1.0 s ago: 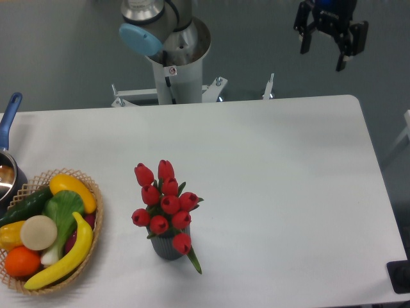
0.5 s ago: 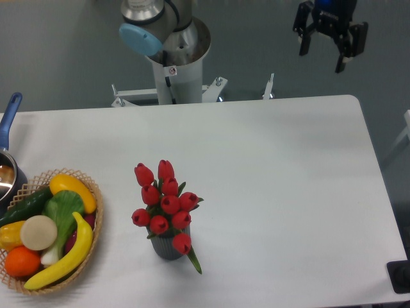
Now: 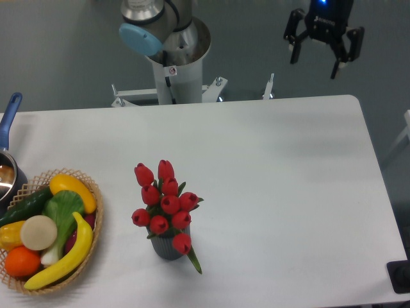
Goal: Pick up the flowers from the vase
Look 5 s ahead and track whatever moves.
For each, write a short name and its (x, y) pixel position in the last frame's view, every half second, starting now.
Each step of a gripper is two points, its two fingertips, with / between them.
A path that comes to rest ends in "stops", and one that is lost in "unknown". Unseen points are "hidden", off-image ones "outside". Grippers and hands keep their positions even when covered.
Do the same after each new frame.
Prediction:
gripper: (332, 75)/(295, 62) (323, 88)/(283, 77) (306, 114)/(266, 102) (274, 155)/(238, 136) (242, 183)/(210, 159) (215, 204)/(187, 175) (211, 212)/(183, 182) (194, 218)/(168, 186) (186, 225)/(162, 193) (177, 228)/(153, 195) (167, 229)/(149, 202)

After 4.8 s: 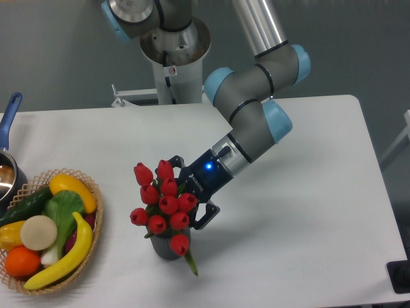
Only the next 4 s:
red tulip bouquet: (165, 209) (162, 207) (161, 204) (160, 197) (160, 181) (160, 165) (177, 141) (243, 123) (299, 108)
gripper: (172, 230)/(150, 197) (165, 227)/(151, 206) (166, 225)/(153, 206) (165, 219)/(151, 200) (160, 211)/(145, 191) (161, 195)/(143, 174) (173, 179)/(152, 158) (255, 158)/(228, 145) (312, 133)/(284, 127)

